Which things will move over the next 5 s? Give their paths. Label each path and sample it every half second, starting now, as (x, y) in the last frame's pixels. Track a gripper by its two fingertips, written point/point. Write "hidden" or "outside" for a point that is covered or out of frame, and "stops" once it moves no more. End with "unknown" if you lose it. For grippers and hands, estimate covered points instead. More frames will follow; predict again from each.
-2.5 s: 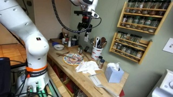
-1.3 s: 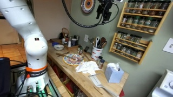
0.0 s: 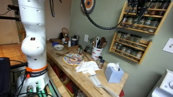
gripper: (136, 17)/(134, 8) (137, 22)/(137, 12) (144, 26)/(147, 16) (149, 27)/(153, 17) (151, 29)/(156, 19) (151, 29)/(156, 19) (151, 29)/(156, 20) (153, 30)/(158, 20) (154, 30)/(158, 20) (155, 30)/(157, 21) (155, 32)/(157, 23)

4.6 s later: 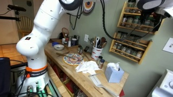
gripper: (155, 31)/(157, 22) (155, 32)/(157, 23) (156, 27)/(154, 18) (155, 19)/(149, 12) (154, 19)/(146, 14) (156, 23)/(147, 18) (157, 23)/(149, 18) (160, 24)/(152, 18) (157, 24)/(153, 20) stops

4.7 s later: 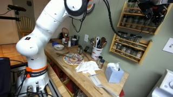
dark-lidded jar of pale spice: (154, 26) (154, 26) (154, 26) (154, 26) (154, 26) (154, 26) (154, 25) (155, 23) (155, 21) (153, 22) (148, 24)
gripper: (157, 25)/(152, 19) (157, 25)/(153, 20) (158, 25)/(154, 20) (158, 25)/(155, 20) (158, 24)/(155, 20) (158, 24)/(155, 20) (158, 23)/(156, 19) (160, 21)/(158, 16) (162, 18)/(160, 13) (159, 18)/(157, 13) (155, 20)/(152, 15)

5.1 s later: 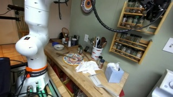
dark-lidded jar of pale spice: (146, 24) (126, 30) (108, 35) (100, 38) (98, 40) (95, 43) (94, 48) (93, 52) (93, 55) (94, 56) (95, 57)
gripper: (152, 22)/(148, 18) (131, 27)/(126, 24) (109, 32)/(105, 30) (102, 36)/(97, 35) (102, 36)/(98, 35) (98, 40)/(94, 39) (97, 46)/(93, 44) (95, 50)/(92, 49) (95, 53)/(92, 51) (96, 54)/(93, 53) (97, 56)/(94, 54)

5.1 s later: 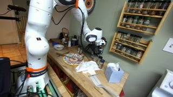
gripper: (97, 56)/(94, 54) (98, 57)/(94, 54) (98, 56)/(92, 53) (94, 52)/(88, 48) (87, 46)/(81, 42) (82, 42)/(75, 40) (81, 40)/(74, 40) (83, 41)/(76, 41) (83, 43)/(77, 43) (83, 46)/(77, 45) (84, 47)/(78, 47)

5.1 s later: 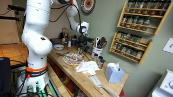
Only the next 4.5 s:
green-lidded jar of brown spice: (81, 51) (81, 51) (81, 51) (81, 48) (81, 44) (84, 39) (92, 34) (98, 31) (103, 30) (115, 26)
gripper: (84, 47)/(78, 47) (84, 48)/(79, 48) (83, 49)/(80, 49) (83, 48)/(80, 47) (82, 42)/(79, 41) (87, 36)/(83, 35) (95, 32)/(91, 31) (105, 27)/(100, 26) (105, 28)/(101, 27) (120, 22)/(115, 21)

